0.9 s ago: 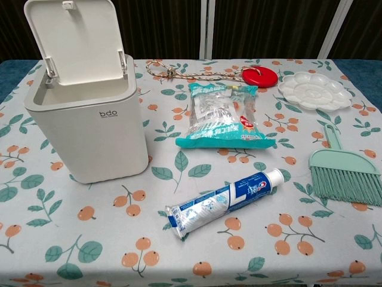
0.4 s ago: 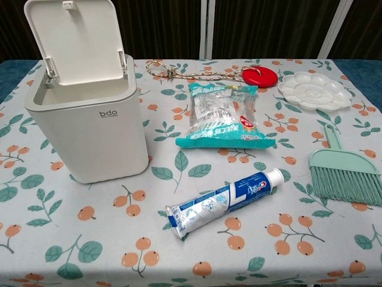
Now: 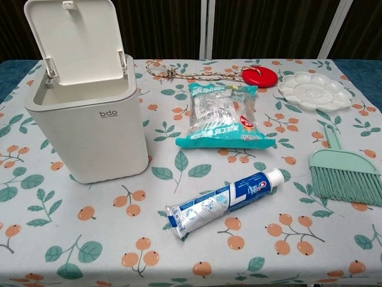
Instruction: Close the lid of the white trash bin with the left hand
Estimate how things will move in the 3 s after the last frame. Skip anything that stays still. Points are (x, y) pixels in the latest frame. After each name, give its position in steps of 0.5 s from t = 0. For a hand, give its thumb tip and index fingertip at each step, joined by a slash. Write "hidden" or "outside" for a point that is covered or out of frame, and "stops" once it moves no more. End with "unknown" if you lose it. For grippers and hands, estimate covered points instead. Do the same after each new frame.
white trash bin lid: (78, 39) (78, 39) (78, 39) (74, 42) (75, 56) (82, 80) (84, 83)
left hand: outside outside (1, 39)/(51, 25) (1, 41)/(58, 18) (1, 63)/(65, 37) (29, 118)/(75, 83) (36, 144)/(79, 89)

